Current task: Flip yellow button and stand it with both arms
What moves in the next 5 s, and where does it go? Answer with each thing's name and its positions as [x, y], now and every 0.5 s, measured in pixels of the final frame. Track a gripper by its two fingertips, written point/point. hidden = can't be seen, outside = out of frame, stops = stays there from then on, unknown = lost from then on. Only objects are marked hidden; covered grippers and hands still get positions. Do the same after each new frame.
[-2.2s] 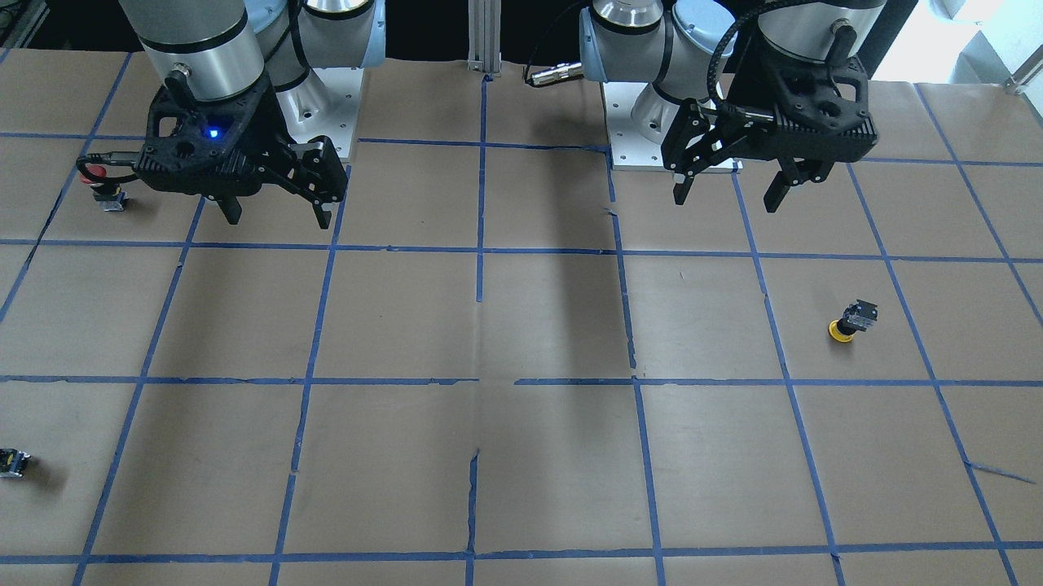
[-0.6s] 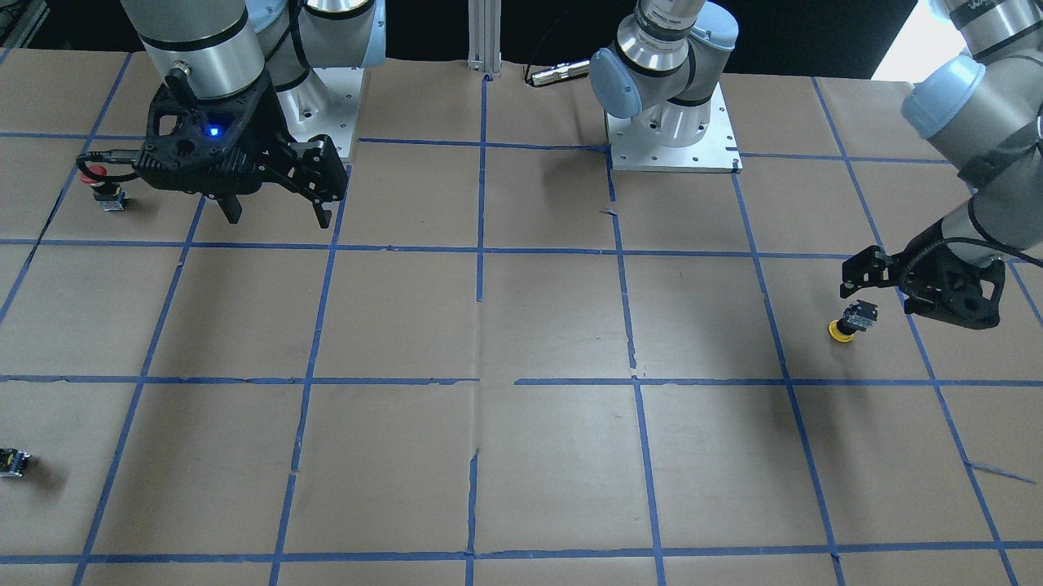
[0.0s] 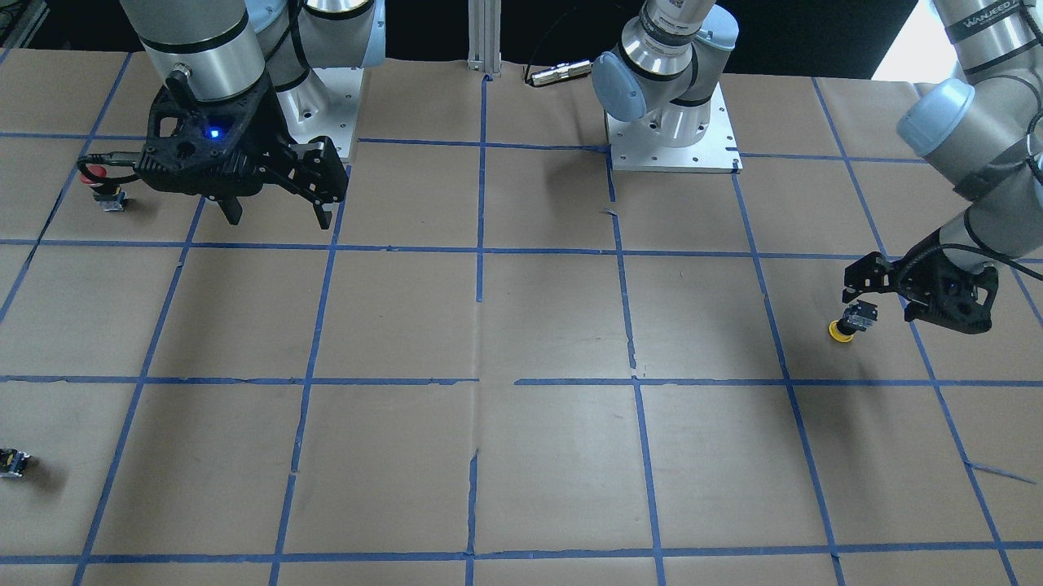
yellow push button: [852, 321] [852, 321] [852, 321] [833, 316] [750, 298] [667, 279] [574, 244] [494, 196] [458, 159] [432, 129] [421, 114]
robot's left gripper: [894, 318]/[838, 301] [887, 326]/[832, 307] [882, 322]/[832, 303] [871, 322]/[847, 313] [828, 324]/[806, 311] [701, 297]/[687, 280] [595, 250]/[588, 229] [500, 196]/[496, 170] [469, 166]/[468, 136] [443, 134]/[443, 102] [437, 123]/[437, 90]
robot's right gripper: [324, 223]/[242, 219] [323, 224]/[241, 219] [323, 223]/[241, 219] [324, 223]/[241, 219] [323, 222]/[241, 218] [320, 224]/[237, 219] [305, 223]/[221, 217] [271, 210]/[200, 206] [296, 163]/[259, 171] [331, 99]/[313, 125] [340, 69]/[329, 99]

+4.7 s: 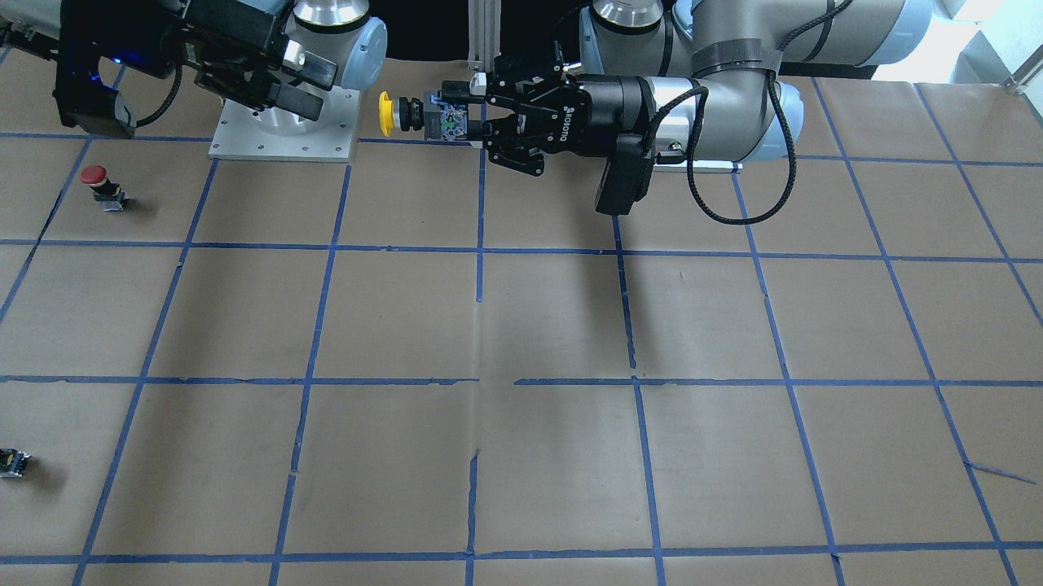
yellow push button: [424, 117] [419, 112] [415, 107] [412, 103] [411, 100] [403, 103] [375, 123] [311, 142] [256, 155] [229, 162] [140, 195]
robot's left gripper: [440, 126]/[439, 93] [437, 123]/[437, 89] [430, 115]/[431, 80] [423, 109]/[424, 74] [423, 110]/[424, 76] [432, 127]/[435, 54] [460, 146]/[456, 72] [522, 206]/[501, 148] [594, 279]/[549, 241] [639, 283]/[578, 256] [674, 240]/[601, 224]
robot's right gripper: [336, 81]/[323, 110] [343, 73]/[335, 100] [382, 87]/[373, 109] [402, 95]/[391, 114] [407, 104]/[401, 112] [405, 104]/[400, 112] [371, 134]/[361, 144] [310, 155]/[288, 170] [276, 160]/[256, 179] [215, 164]/[200, 183] [127, 189]/[116, 207]

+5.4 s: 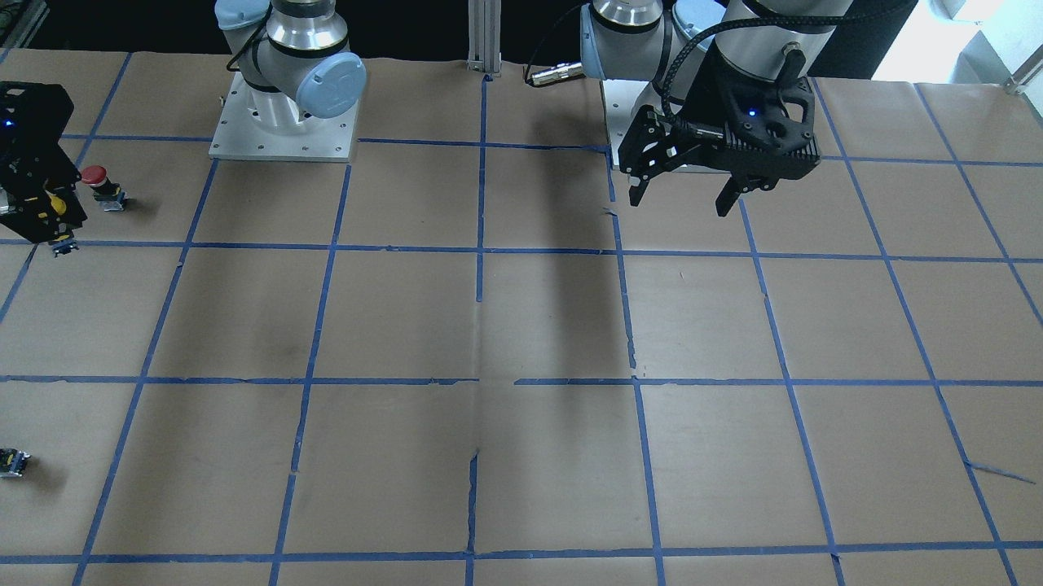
yellow push button: [60, 225] [31, 250] [17, 264] [14, 270] [23, 273] [38, 275] [56, 285] [68, 291] stops
robot's left gripper: [713, 212]/[634, 202] [699, 202]/[619, 192] [748, 206]/[668, 203] [750, 206]/[670, 204] [746, 206]/[665, 201] [742, 206]/[662, 201] stops
robot's right gripper: [87, 226]/[83, 235] [52, 249]/[51, 256] [54, 259]/[54, 266] [40, 263]/[43, 269] [60, 265]/[63, 270] [78, 272]/[81, 276] [83, 282]/[87, 287] [63, 272]/[79, 300] outside/[6, 311] outside [32, 207]/[14, 268]

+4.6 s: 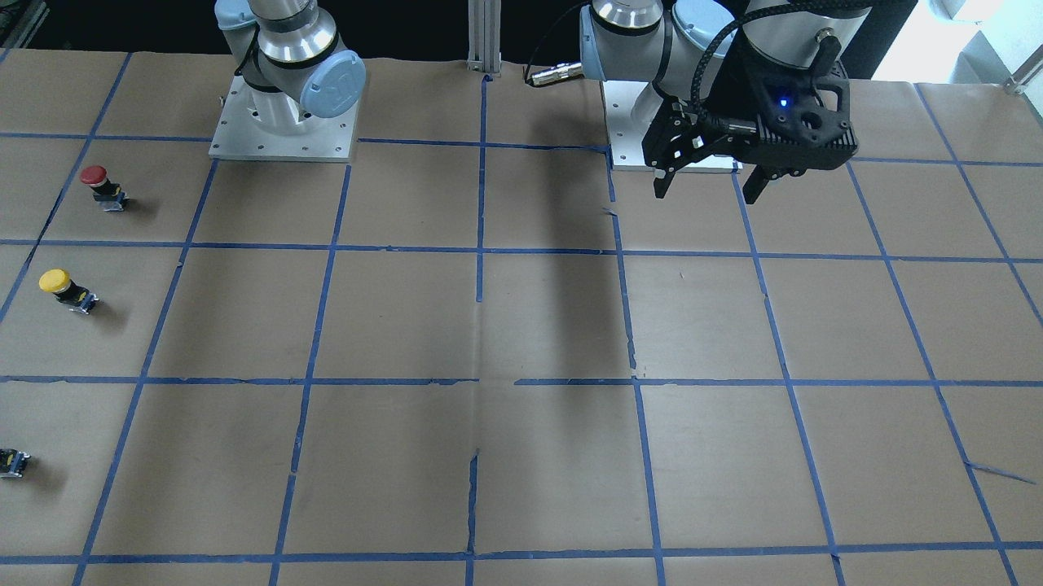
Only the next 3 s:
robot's right gripper: outside [51, 204]/[30, 267] [183, 202]/[138, 269] [300, 215]/[230, 273] [362, 218]/[274, 245] [349, 214]/[257, 217] [349, 215]/[257, 215]

